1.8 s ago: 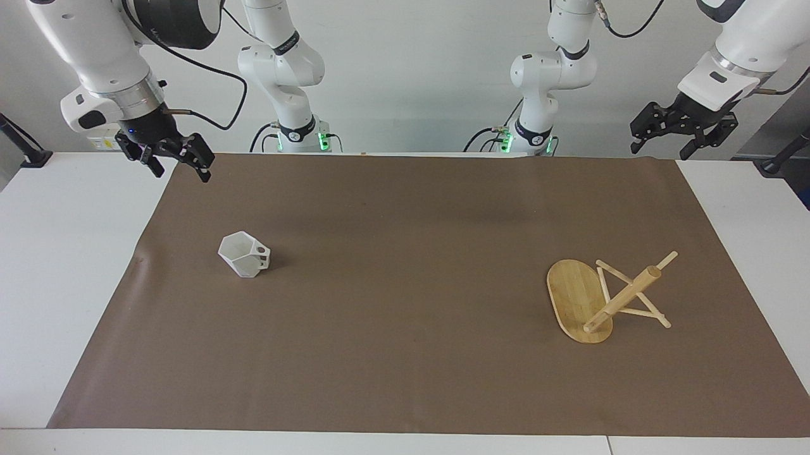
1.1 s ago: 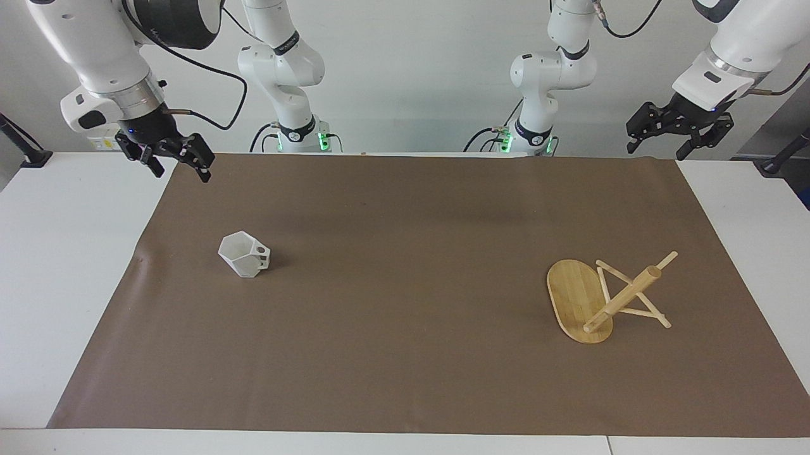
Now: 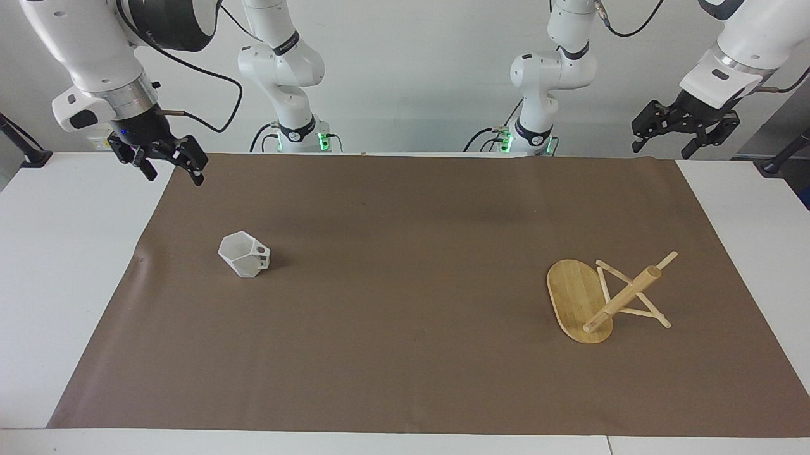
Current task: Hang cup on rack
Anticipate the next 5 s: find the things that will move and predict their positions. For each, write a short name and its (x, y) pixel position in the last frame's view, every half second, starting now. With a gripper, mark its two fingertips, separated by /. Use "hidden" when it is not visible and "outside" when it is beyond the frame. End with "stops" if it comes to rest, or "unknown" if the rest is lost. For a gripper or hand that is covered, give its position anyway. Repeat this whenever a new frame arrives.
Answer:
robot's right gripper: (154, 178)/(198, 182) (154, 178)/(198, 182) (154, 179)/(198, 183) (162, 205)/(206, 206) (179, 230)/(220, 231) (189, 242)/(228, 242) (197, 248)/(234, 248) (199, 250)/(236, 250) (203, 249)/(239, 249) stops

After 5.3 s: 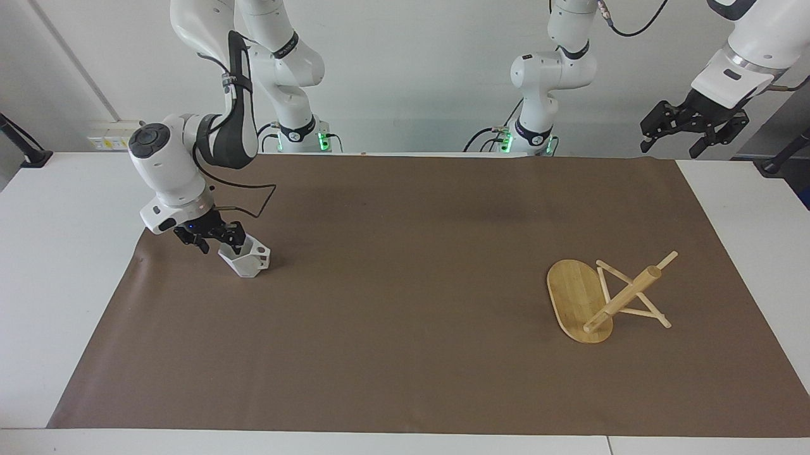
white hexagonal cup: (244, 254) (244, 254) (245, 254) (246, 254) (255, 255) (288, 256) (342, 244) (383, 228) (417, 209) (453, 182) (482, 162)
robot's left gripper: (645, 150)/(691, 155) (645, 150)/(691, 155) (645, 150)/(691, 155) (645, 150)/(691, 155) (644, 150)/(691, 155) (642, 151)/(688, 156) (638, 150)/(682, 155) (619, 149)/(653, 155) (604, 159)/(621, 154) (599, 171)/(602, 153) (597, 191)/(584, 164)
robot's right gripper: (210, 252)/(236, 252) (217, 253)/(231, 254) (222, 254)/(228, 254) (225, 254)/(226, 254) (228, 255)/(230, 255) (262, 258)/(264, 258) (323, 247)/(325, 247) (369, 226)/(370, 225) (412, 201)/(414, 200) (436, 184)/(438, 183) (457, 172)/(459, 171)

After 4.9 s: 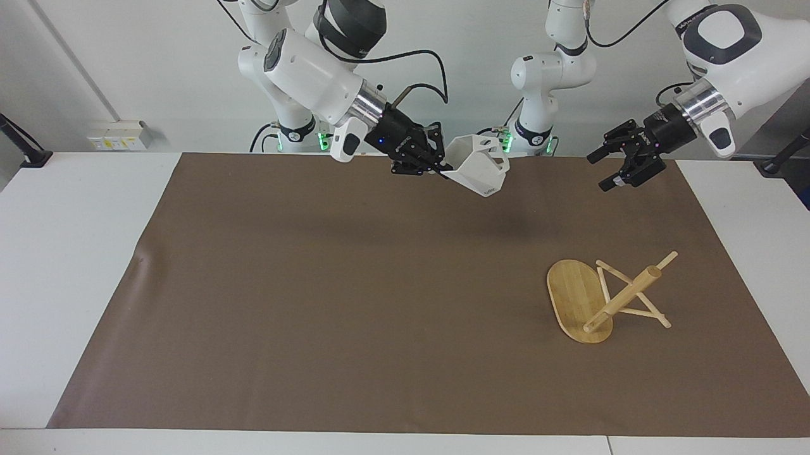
white hexagonal cup: (477, 164) (496, 156) (503, 150) (506, 148) (508, 147) stops
robot's left gripper: (600, 189)/(589, 163) (591, 194)/(575, 163) (588, 195)/(568, 160) (579, 197)/(560, 161) (558, 193)/(542, 157) (540, 186)/(528, 151) (520, 178)/(511, 145) (516, 174)/(509, 142) stops
robot's right gripper: (451, 174)/(452, 173) (469, 165)/(470, 164) (476, 160)/(477, 159) (479, 158)/(481, 157) (480, 157)/(482, 156) (480, 157)/(482, 156) (480, 157)/(482, 156) (481, 157)/(482, 156) (481, 156)/(482, 155) (480, 157)/(484, 154) (471, 163)/(490, 148)

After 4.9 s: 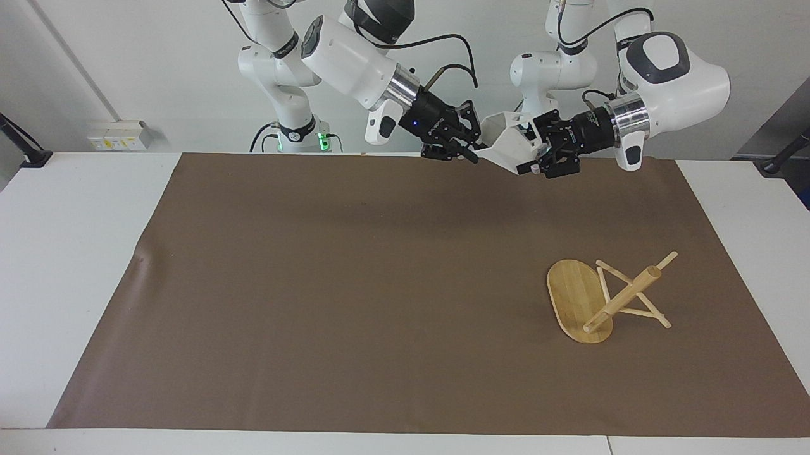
white hexagonal cup: (510, 142) (509, 144) (515, 180) (529, 206) (540, 228) (545, 242) (553, 250) (562, 259) (570, 264) (577, 269) (584, 273)
robot's left gripper: (518, 168)/(511, 144) (527, 181)/(515, 155) (534, 201)/(517, 174) (548, 216)/(527, 191) (553, 231)/(530, 209) (559, 243)/(535, 224) (564, 249)/(540, 231) (573, 256)/(548, 240) (580, 260)/(555, 245) (585, 264)/(561, 250) (596, 270)/(572, 257)
robot's right gripper: (472, 163)/(489, 148) (463, 166)/(492, 142) (456, 170)/(489, 143) (402, 200)/(437, 179) (313, 231)/(351, 217) (240, 236)/(283, 231) (189, 234)/(232, 236) (175, 232)/(220, 234) (166, 218)/(211, 221) (161, 214)/(206, 217) (161, 213)/(206, 217)

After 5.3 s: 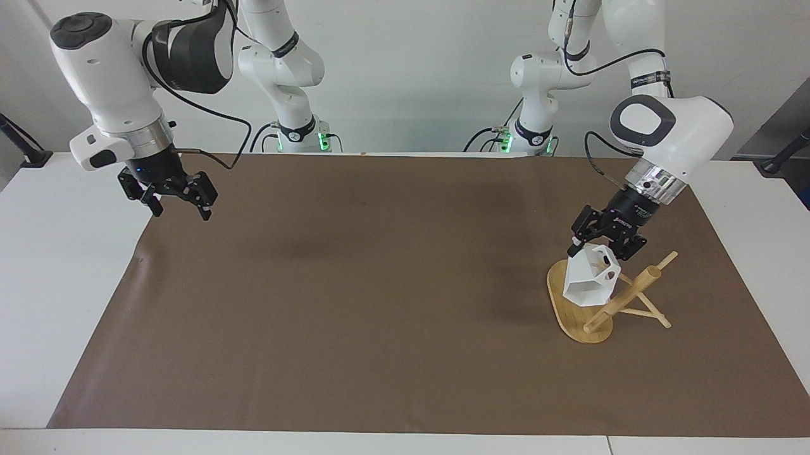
white hexagonal cup: (590, 276) (595, 279) (603, 281) (604, 282) (604, 282) (604, 282) (604, 296) stops
robot's left gripper: (596, 271)/(573, 259) (596, 271)/(573, 260) (601, 272)/(579, 263) (601, 273)/(580, 264) (601, 273)/(579, 264) (600, 273)/(579, 264) (607, 272)/(578, 260) (607, 267)/(577, 254) (614, 248)/(580, 232) (621, 229)/(581, 205) (616, 227)/(590, 199)
robot's right gripper: (161, 213)/(206, 217) (161, 213)/(206, 217) (161, 213)/(206, 217) (160, 212)/(205, 216) (162, 207)/(207, 212) (158, 191)/(203, 196) (157, 181)/(203, 186) (158, 172)/(205, 177) (156, 160)/(203, 165) (153, 159)/(199, 164) (149, 156)/(194, 163)

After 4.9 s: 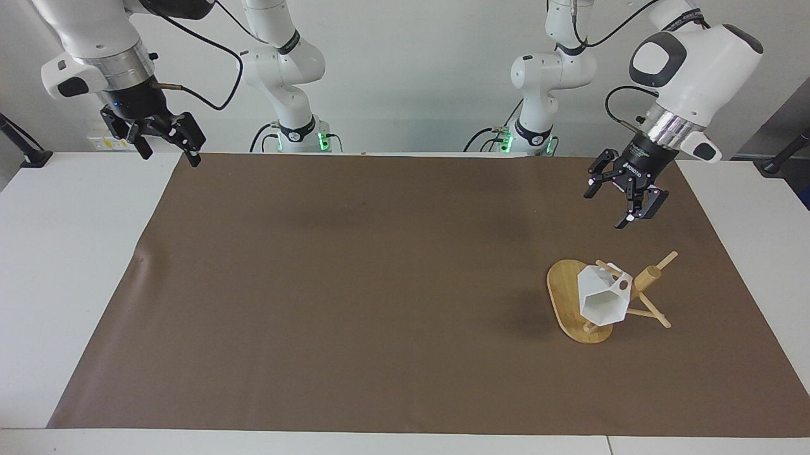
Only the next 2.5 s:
robot's left gripper: (616, 227)/(588, 199) (629, 222)/(626, 200) (634, 212)/(657, 198) (638, 186)/(678, 181) (630, 149)/(675, 152) (633, 144)/(680, 149)

